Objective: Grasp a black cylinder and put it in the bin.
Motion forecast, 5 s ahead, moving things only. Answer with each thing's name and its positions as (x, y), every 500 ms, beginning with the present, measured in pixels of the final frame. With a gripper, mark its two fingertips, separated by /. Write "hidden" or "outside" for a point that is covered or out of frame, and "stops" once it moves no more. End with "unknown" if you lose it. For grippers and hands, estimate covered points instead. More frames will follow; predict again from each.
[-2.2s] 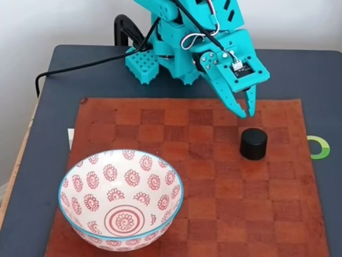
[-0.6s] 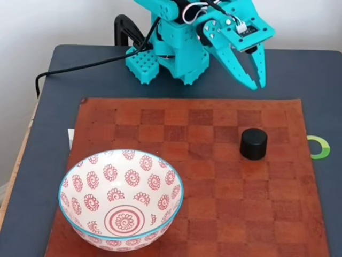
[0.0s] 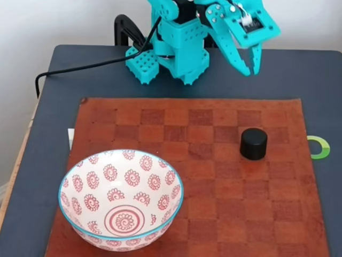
black cylinder: (253, 143) (253, 143) (253, 143) (253, 143) (258, 143) (255, 137) (247, 131) (222, 133) (161, 140) (115, 165) (117, 204)
gripper: (253, 76)/(253, 76) (261, 95)/(251, 97) (274, 119)/(242, 124) (275, 136)/(241, 140) (277, 141)/(256, 144) (275, 139)/(258, 141) (266, 123)/(248, 125) (248, 133)/(229, 137) (177, 141)/(156, 143) (129, 176)/(108, 177) (134, 201)/(113, 202)

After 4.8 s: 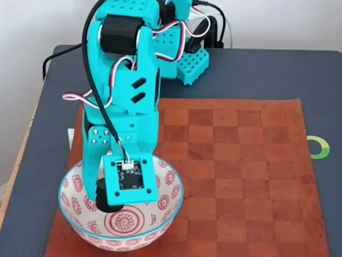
black cylinder: (110, 195) (128, 217) stops
gripper: (132, 198)/(111, 200) (143, 202)/(111, 204) (147, 164)/(145, 164) (165, 91)/(165, 91) (217, 44)/(217, 44) (234, 42)/(234, 42) (245, 67)/(245, 67) (249, 87)/(249, 87) (249, 103)/(249, 103) (248, 110)/(248, 110) (248, 110)/(248, 110)

